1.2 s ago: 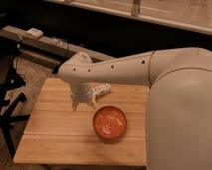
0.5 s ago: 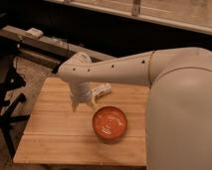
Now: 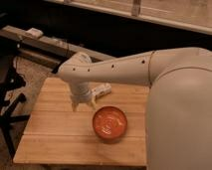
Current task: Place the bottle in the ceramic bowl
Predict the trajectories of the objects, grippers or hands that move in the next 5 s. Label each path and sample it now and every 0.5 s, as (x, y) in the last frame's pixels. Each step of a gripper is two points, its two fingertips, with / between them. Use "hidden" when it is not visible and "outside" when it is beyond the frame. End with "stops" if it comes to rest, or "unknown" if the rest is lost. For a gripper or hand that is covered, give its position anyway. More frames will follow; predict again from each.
robot's right gripper: (74, 112)/(95, 110) (74, 112)/(95, 110) (74, 112)/(95, 110) (75, 110)/(96, 108) (85, 100)/(102, 98) (90, 96)/(106, 93) (90, 96)/(106, 92) (88, 93)/(103, 89) (87, 92)/(101, 87) (88, 95)/(102, 89) (91, 95)/(106, 90)

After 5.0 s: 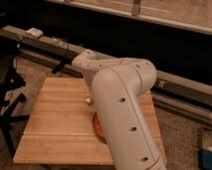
clear plastic bottle with white cap: (100, 92) (100, 92) (100, 92) hidden hidden hidden hidden (101, 93) (99, 93) (99, 98) (101, 105)
robot's right gripper: (91, 95)/(106, 90) (95, 95)/(111, 91) (92, 93)/(107, 89) (90, 93)/(104, 89) (92, 95)/(106, 90) (96, 95)/(111, 92) (97, 97)/(111, 95) (99, 95)/(103, 94) (96, 94)/(98, 94) (99, 101)/(100, 101) (101, 109)/(106, 109)

